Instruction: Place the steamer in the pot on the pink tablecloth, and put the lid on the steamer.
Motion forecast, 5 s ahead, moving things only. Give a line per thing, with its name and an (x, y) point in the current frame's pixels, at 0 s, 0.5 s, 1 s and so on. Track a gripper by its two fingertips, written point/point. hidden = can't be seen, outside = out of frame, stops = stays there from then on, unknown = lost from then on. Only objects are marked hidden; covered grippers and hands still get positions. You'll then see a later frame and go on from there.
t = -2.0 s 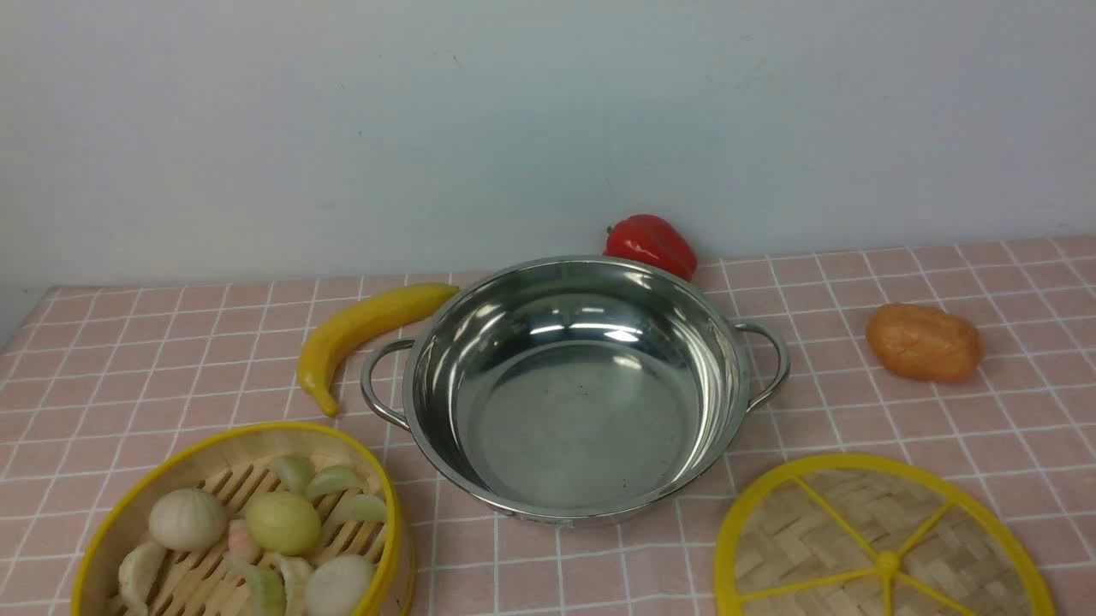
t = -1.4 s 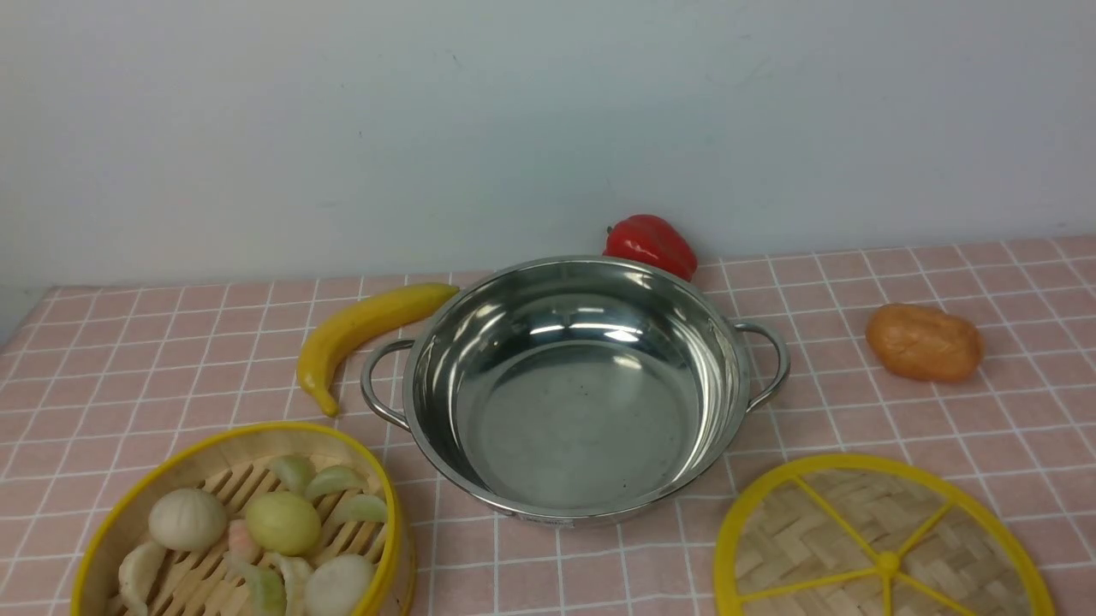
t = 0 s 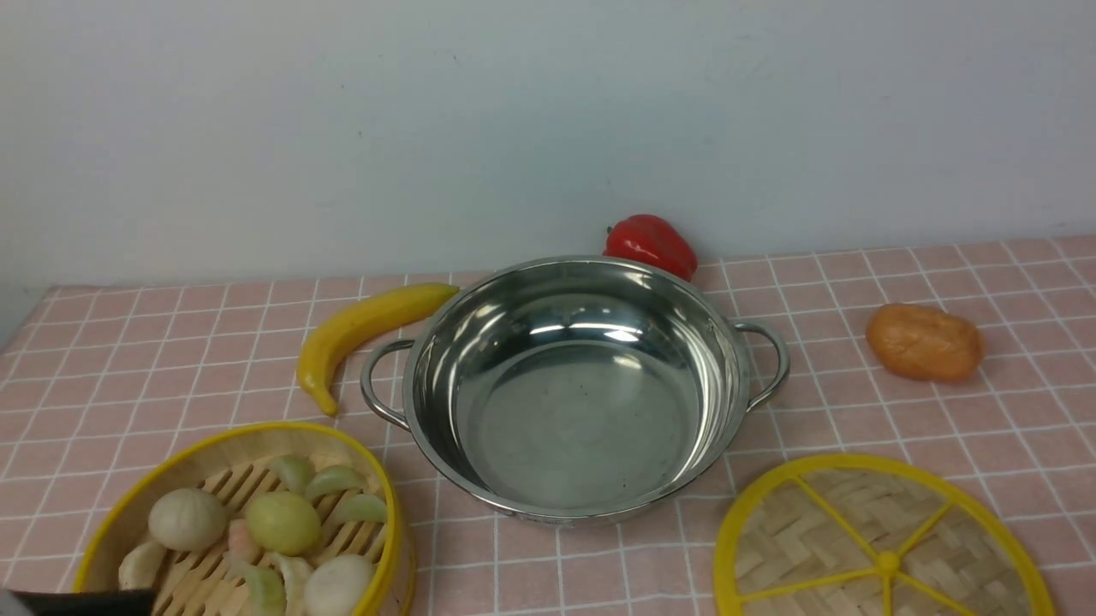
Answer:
bamboo steamer basket with dumplings: (243, 554) (243, 554) (243, 554) (243, 554) (230, 557) (180, 565) (233, 451) (287, 336) (421, 287) (548, 328) (565, 365)
robot's left gripper: (144, 604)/outside outside outside outside outside outside (182, 607)/(186, 613) (219, 425)/(223, 432) (471, 353)/(473, 361) (558, 434)/(558, 441) (569, 475)/(569, 481)

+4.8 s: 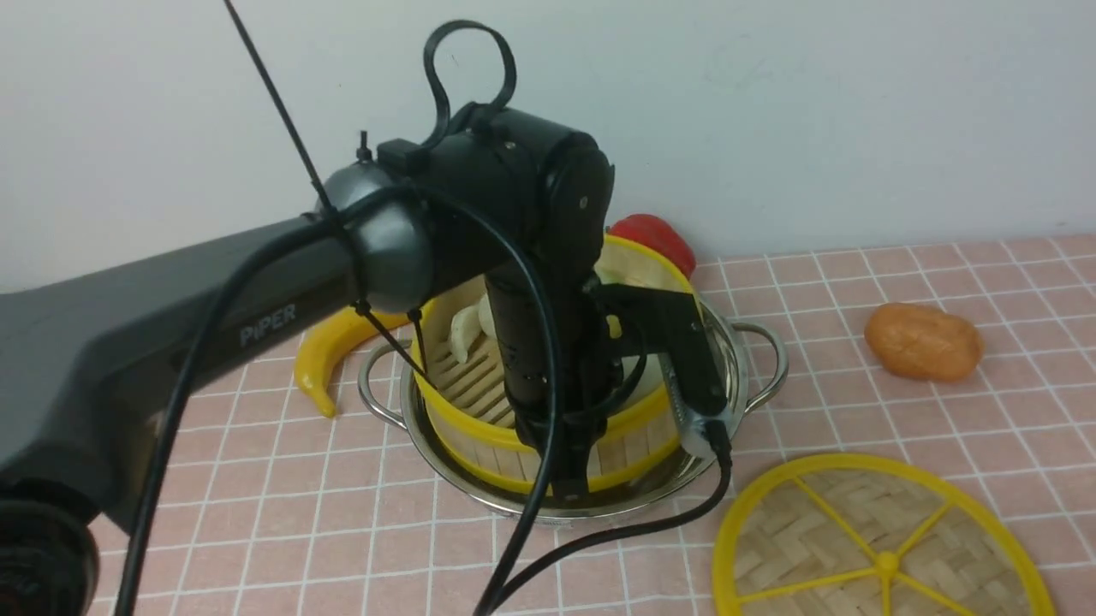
bamboo steamer basket with dumplings: (555, 361) (577, 370) (569, 387) stops
robot's left gripper: (565, 451)/(566, 458) (588, 460)/(589, 467) (583, 471)/(586, 489) (580, 367)/(605, 426) (574, 199)/(574, 199) (571, 52)/(578, 57) (133, 381)/(144, 380) (86, 614)/(103, 614) outside outside outside

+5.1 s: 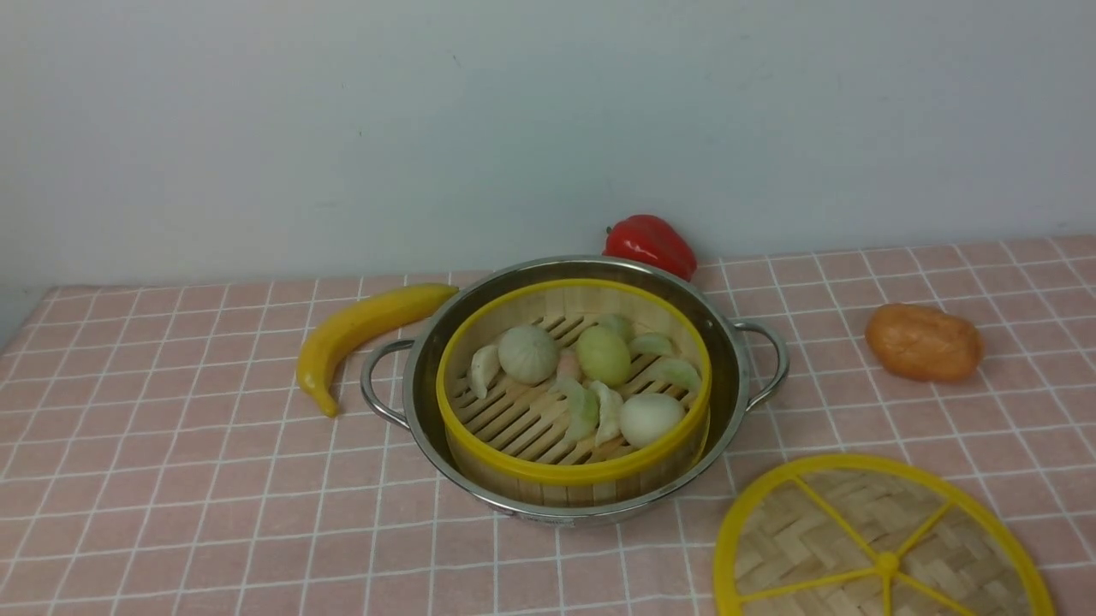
woven bamboo lid with yellow rim: (887, 570) (887, 570) (887, 570) (887, 570) (887, 570) (887, 570) (887, 570) (895, 565) (896, 527) (898, 475) (767, 368)
robot's right gripper: outside outside outside (1053, 503)/(1084, 480) (894, 514)/(920, 490) (879, 546)/(905, 524) (881, 588)/(905, 567) (897, 579)/(912, 565) (901, 518)/(918, 505) (926, 453)/(946, 439) (848, 324)/(867, 310)

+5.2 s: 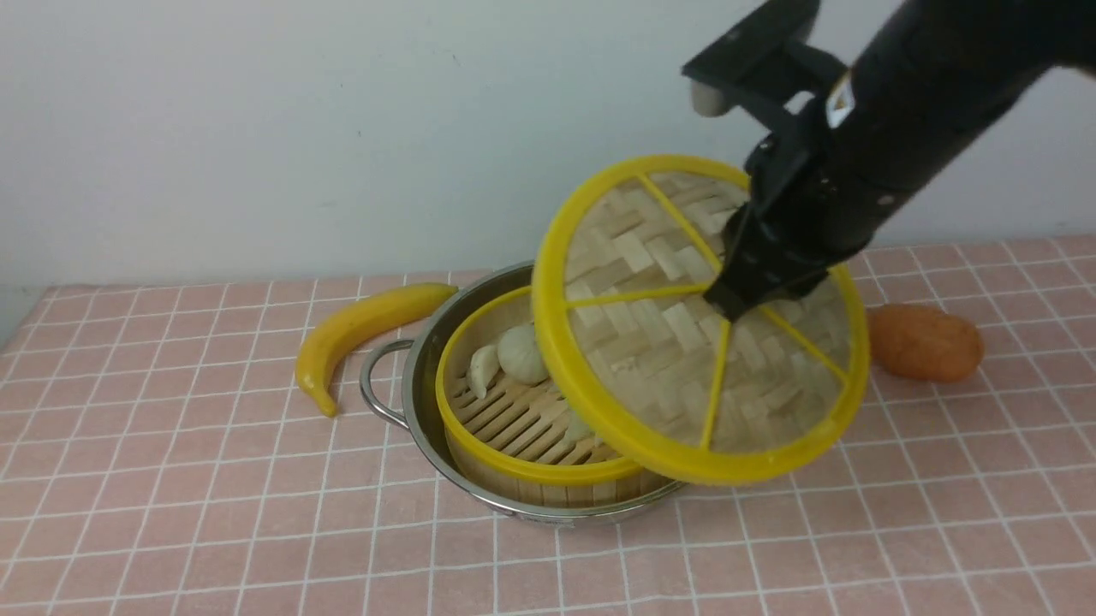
woven bamboo lid with yellow rim: (700, 320) (635, 361) (609, 348) (583, 335) (568, 331) (588, 354) (578, 350) (572, 349) (569, 361) (568, 359) (566, 352)
robot's right gripper: (743, 294)/(760, 279) (659, 336)/(673, 321) (596, 304)/(609, 288) (591, 300)/(603, 284) (584, 303)/(598, 288) (610, 332)/(622, 316) (595, 330)/(606, 313) (584, 319)/(594, 302) (576, 335)/(585, 318) (577, 335)/(586, 319) (576, 317)/(586, 300)

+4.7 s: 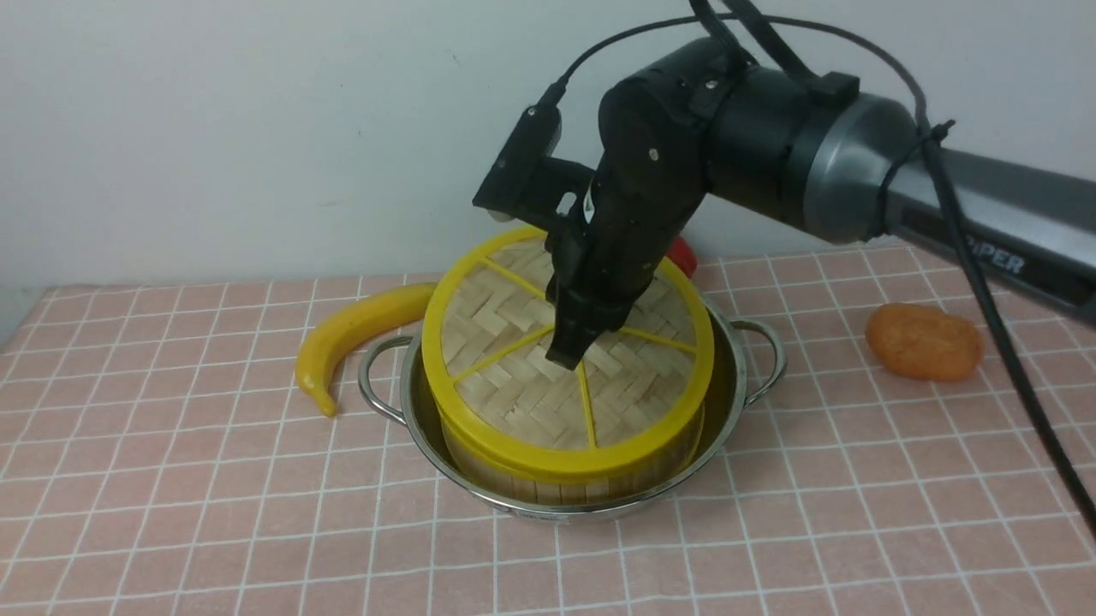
robot's right gripper: (577, 328)/(586, 312) (570, 322)/(580, 305) (567, 323)/(576, 306) (544, 325)/(570, 285) (549, 107)/(549, 107) (513, 5)/(515, 4) (808, 284)/(814, 280) outside outside outside outside

